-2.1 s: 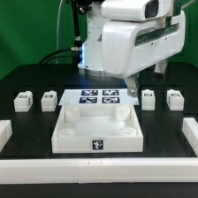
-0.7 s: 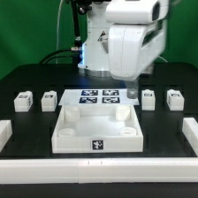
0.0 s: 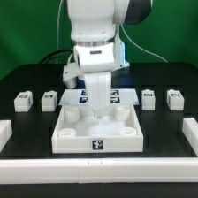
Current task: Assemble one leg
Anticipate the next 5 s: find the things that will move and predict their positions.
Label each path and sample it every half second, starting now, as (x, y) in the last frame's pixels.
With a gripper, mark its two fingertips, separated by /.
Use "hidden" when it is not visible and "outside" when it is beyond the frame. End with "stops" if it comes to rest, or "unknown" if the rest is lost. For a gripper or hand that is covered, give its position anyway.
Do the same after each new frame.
white square tabletop: (98, 128) (98, 128) (101, 130) (103, 131) (118, 134) (141, 139) (150, 143) stops
gripper: (100, 115)/(97, 102) (93, 120)/(91, 109) (92, 115)/(92, 114) (92, 115)/(92, 114) (105, 118)/(105, 117) (131, 123)/(130, 122) (137, 125)/(137, 124) (137, 128)/(136, 123) (138, 133)/(135, 118) (138, 133)/(135, 118) (149, 103)/(153, 92)

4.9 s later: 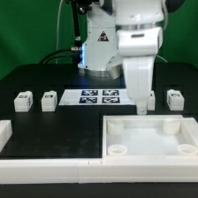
white table leg with tags: (175, 100) (175, 100) (175, 100) (175, 100) (175, 100) (175, 100) (175, 100) (176, 100) (176, 100) (177, 100) (183, 80)
gripper: (145, 109)/(146, 98) (162, 98)/(178, 90) (162, 95)/(189, 90) (162, 98)/(190, 93) (167, 92)/(195, 89) (167, 96)/(195, 93) (167, 98)/(194, 96) (165, 100)/(191, 98) (172, 99)/(184, 99) (172, 99)/(184, 99) (174, 83)/(188, 81)

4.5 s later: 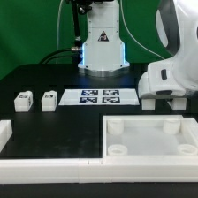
white table leg with tags: (177, 100) (183, 80) (188, 61) (189, 66) (190, 68) (190, 68) (183, 64) (184, 80) (189, 106) (195, 119) (195, 126)
gripper: (172, 99)/(184, 99) (174, 83)/(188, 81) (182, 58)/(196, 55) (180, 63)/(196, 60) (180, 63)/(196, 60) (181, 62)/(196, 59) (170, 54)/(190, 52) (171, 68)/(190, 66) (181, 103)/outside (186, 115)/outside (184, 112)/outside

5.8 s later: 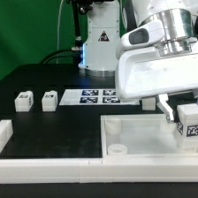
gripper: (178, 121)/(195, 118) (178, 122)/(195, 119) (167, 124)/outside (169, 119)/outside (174, 106)/outside (169, 102)/outside (174, 106)/outside (172, 120)/outside (176, 123)/outside (180, 120)/outside (182, 117)/(196, 122)

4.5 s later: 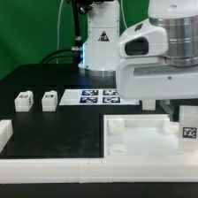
gripper: (180, 120)/outside (182, 117)/(196, 122) (185, 115)/outside (173, 118)/outside (171, 127)/outside (181, 125)/outside (178, 124)/(194, 127) (186, 121)/(192, 127) (177, 119)/outside (170, 123)/outside (180, 122)/outside

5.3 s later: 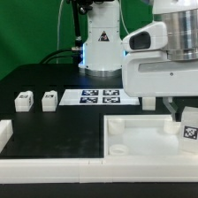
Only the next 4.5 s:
gripper: (183, 121)/outside (186, 119)/outside (187, 117)/outside (176, 120)/outside (168, 128)/outside (179, 125)/outside (178, 122)/(189, 127) (183, 121)/(187, 127) (174, 120)/outside (171, 124)/outside

